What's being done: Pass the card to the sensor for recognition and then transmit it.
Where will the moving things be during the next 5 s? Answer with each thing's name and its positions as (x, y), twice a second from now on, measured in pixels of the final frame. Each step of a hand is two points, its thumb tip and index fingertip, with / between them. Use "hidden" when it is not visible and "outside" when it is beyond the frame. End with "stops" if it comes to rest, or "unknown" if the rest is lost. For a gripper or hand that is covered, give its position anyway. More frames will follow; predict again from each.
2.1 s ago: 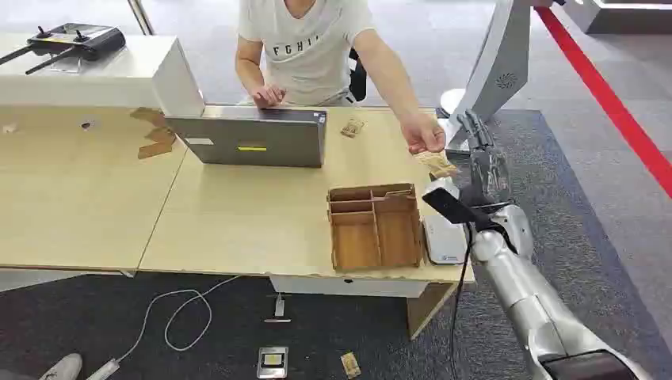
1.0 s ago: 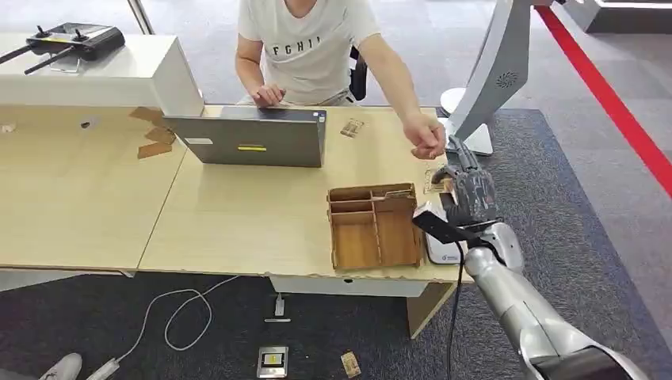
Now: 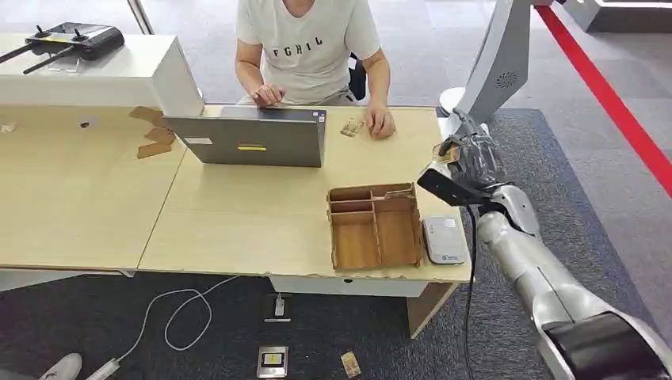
tan printed card: (448, 154) (433, 167) (450, 162) (462, 167) (465, 176) (445, 182) (436, 191) (445, 208) (465, 215) (465, 217) (450, 209)
right robot hand: (445, 165)/(440, 151) (433, 177)/(424, 164) (447, 171)/(440, 160) (459, 177)/(454, 166) (462, 186)/(457, 175) (443, 190)/(436, 180) (434, 199)/(427, 188) (443, 215)/(437, 205) (463, 223)/(459, 214) (463, 225)/(459, 215) (448, 217)/(443, 207)

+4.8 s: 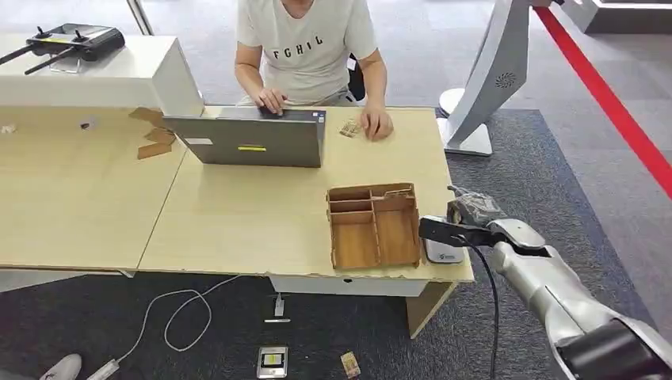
tan printed card: (457, 216) (439, 198) (425, 128) (407, 135) (392, 127) (372, 120) (352, 120) stops
right robot hand: (455, 224)/(449, 214) (439, 207)/(433, 196) (428, 139)/(418, 125) (410, 145)/(400, 132) (399, 154)/(392, 128) (410, 155)/(402, 113) (427, 156)/(415, 106) (421, 178)/(406, 130) (416, 195)/(399, 151) (414, 206)/(397, 161) (413, 209)/(396, 163)
left robot hand: outside outside outside outside outside outside (111, 364)/(92, 341) (109, 361)/(87, 337) (107, 360)/(84, 333) (107, 357)/(84, 331) (114, 354)/(92, 328)
human hand on the right: (362, 126)/(369, 138) (378, 124)/(387, 134) (377, 115)/(396, 133) (382, 126)/(390, 144) (381, 117)/(389, 125) (367, 108)/(378, 113) (352, 109)/(360, 119) (345, 113)/(357, 124) (341, 116)/(354, 127) stops

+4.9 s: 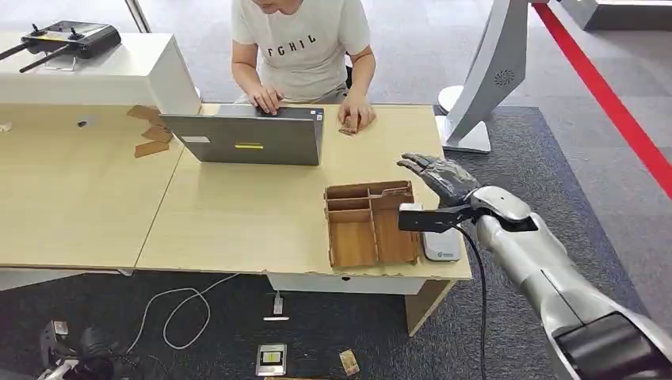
right robot hand: (414, 208)/(397, 163) (412, 212)/(394, 164) (411, 216)/(392, 165) (409, 221)/(390, 168) (394, 222)/(373, 166) (383, 221)/(362, 164) (378, 215)/(358, 162) (372, 206)/(354, 158) (379, 206)/(363, 162) (381, 200)/(365, 154) (385, 197)/(370, 153)
left robot hand: (112, 355)/(90, 329) (119, 352)/(98, 326) (125, 349)/(105, 324) (132, 348)/(113, 322) (143, 344)/(125, 318) (149, 342)/(132, 316) (153, 340)/(135, 315) (158, 338)/(138, 313) (155, 339)/(135, 314) (146, 344)/(127, 320) (143, 346)/(126, 323)

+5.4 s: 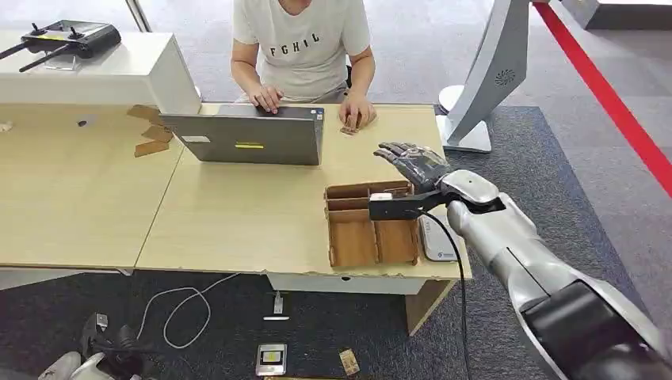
right robot hand: (388, 196)/(374, 153) (398, 196)/(386, 153) (408, 195)/(398, 153) (402, 196)/(390, 152) (397, 196)/(383, 151) (393, 195)/(376, 149) (391, 197)/(374, 152) (398, 194)/(380, 147) (405, 190)/(387, 142) (408, 189)/(390, 141) (407, 204)/(382, 154)
left robot hand: (143, 347)/(126, 324) (142, 346)/(125, 322) (142, 344)/(125, 320) (142, 343)/(125, 319) (142, 345)/(125, 321) (142, 346)/(126, 323) (139, 347)/(121, 324) (135, 349)/(117, 326) (132, 351)/(113, 328) stops
human hand on the left: (280, 98)/(275, 111) (280, 98)/(275, 111) (280, 98)/(275, 111) (280, 98)/(275, 111) (280, 98)/(275, 111) (280, 98)/(275, 111) (280, 99)/(275, 114) (279, 98)/(274, 113) (278, 98)/(272, 113) (284, 89)/(281, 100) (293, 84)/(290, 94)
human hand on the right: (341, 118)/(353, 128) (341, 118)/(353, 128) (341, 118)/(353, 128) (341, 118)/(353, 128) (341, 118)/(353, 128) (341, 118)/(353, 128) (341, 118)/(353, 128) (341, 118)/(353, 128) (341, 118)/(353, 128) (342, 106)/(352, 114) (323, 90)/(327, 100)

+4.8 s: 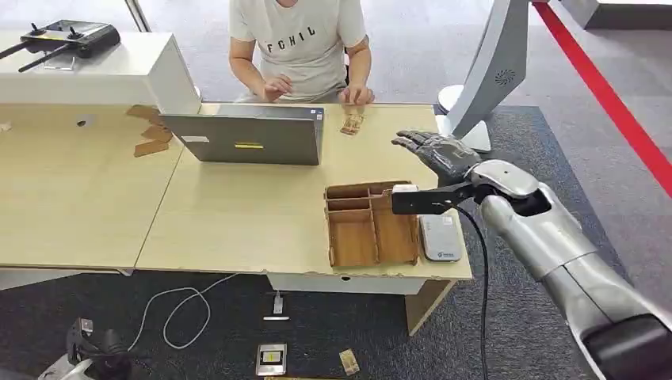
right robot hand: (408, 189)/(392, 141) (404, 226)/(368, 173) (400, 230)/(362, 176) (393, 222)/(360, 174) (394, 219)/(365, 173) (392, 213)/(368, 170) (391, 209)/(370, 167) (389, 209)/(368, 168) (383, 208)/(362, 169) (386, 205)/(368, 168) (392, 202)/(377, 167)
left robot hand: (129, 353)/(110, 330) (126, 354)/(107, 331) (127, 353)/(109, 330) (133, 351)/(114, 329) (134, 350)/(116, 327) (130, 350)/(112, 326) (127, 350)/(108, 326) (123, 349)/(103, 326) (118, 349)/(98, 326) (113, 350)/(93, 327) (109, 351)/(88, 328)
human hand on the left: (289, 83)/(288, 91) (298, 85)/(294, 99) (307, 89)/(301, 102) stops
human hand on the right: (342, 98)/(352, 103) (293, 79)/(291, 97) (302, 87)/(304, 101) stops

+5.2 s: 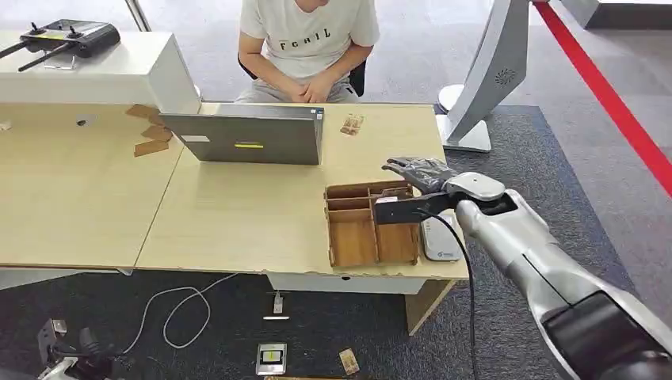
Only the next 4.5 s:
thin brown card: (395, 192) (395, 191) (396, 190) (392, 190) (387, 191) (387, 193) (387, 194) (391, 190) (396, 181) (394, 178)
right robot hand: (395, 200)/(381, 167) (396, 199)/(386, 173) (396, 198)/(390, 179) (394, 197)/(389, 183) (390, 198)/(384, 184) (391, 199)/(385, 186) (392, 200)/(386, 187) (395, 196)/(388, 181) (398, 188)/(390, 172) (396, 185)/(387, 169)
left robot hand: (107, 352)/(86, 329) (105, 353)/(84, 331) (103, 355)/(81, 333) (103, 356)/(81, 334) (107, 354)/(86, 331) (112, 350)/(92, 327) (116, 348)/(96, 325) (120, 347)/(101, 323) stops
human hand on the right: (300, 86)/(303, 100) (300, 86)/(303, 100) (300, 86)/(303, 100) (301, 85)/(304, 99) (303, 84)/(305, 98) (302, 84)/(302, 98) (299, 86)/(301, 99) (299, 86)/(301, 99) (310, 85)/(312, 98) (337, 81)/(339, 95)

